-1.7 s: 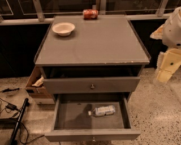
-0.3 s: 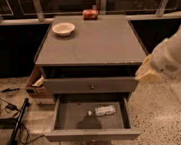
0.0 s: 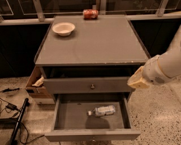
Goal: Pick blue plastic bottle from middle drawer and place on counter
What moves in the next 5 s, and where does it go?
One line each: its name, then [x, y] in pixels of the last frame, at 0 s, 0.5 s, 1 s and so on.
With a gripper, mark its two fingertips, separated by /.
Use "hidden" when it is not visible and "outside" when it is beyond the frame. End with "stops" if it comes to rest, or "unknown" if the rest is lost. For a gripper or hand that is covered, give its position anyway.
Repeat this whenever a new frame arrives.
robot gripper with yellow fingers: [128, 85]/[128, 82] [127, 83]/[127, 80] [125, 88]/[125, 85] [122, 97]/[122, 95] [115, 106]/[115, 104] [115, 108]/[114, 106] [113, 109]/[113, 107] [110, 112]/[110, 109] [107, 120]/[111, 104] [105, 122]/[109, 104] [102, 121]/[106, 104]

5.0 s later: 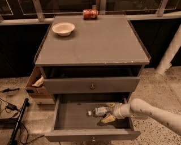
clear plastic bottle with blue label: [102, 111] [102, 111] [102, 111] [102, 112] [101, 113] [102, 113] [102, 113] [104, 112] [107, 109] [108, 105] [110, 95]
robot gripper with yellow fingers: [102, 121]/[106, 104] [100, 120]/[104, 102] [99, 120]/[101, 101] [99, 118]/[100, 104] [99, 117]/[99, 106] [99, 117]/[99, 106] [99, 117]/[99, 107] [101, 116]/[101, 105] [103, 114]/[103, 101] [104, 111]/[104, 98] [105, 100]/[105, 87]

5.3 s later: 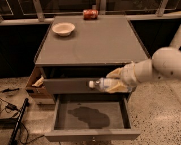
clear plastic bottle with blue label: [111, 85] [113, 72] [110, 62] [104, 53] [99, 44] [96, 46] [95, 48] stops
robot gripper with yellow fingers: [106, 91]/[107, 76] [107, 78]/[108, 63] [104, 67]/[104, 52] [99, 58]/[100, 44] [94, 49]/[95, 35] [92, 50]/[93, 38] [90, 51]/[91, 40] [90, 51]/[91, 41] [90, 52]/[91, 41] [91, 53]/[93, 39] [93, 58]/[97, 32]

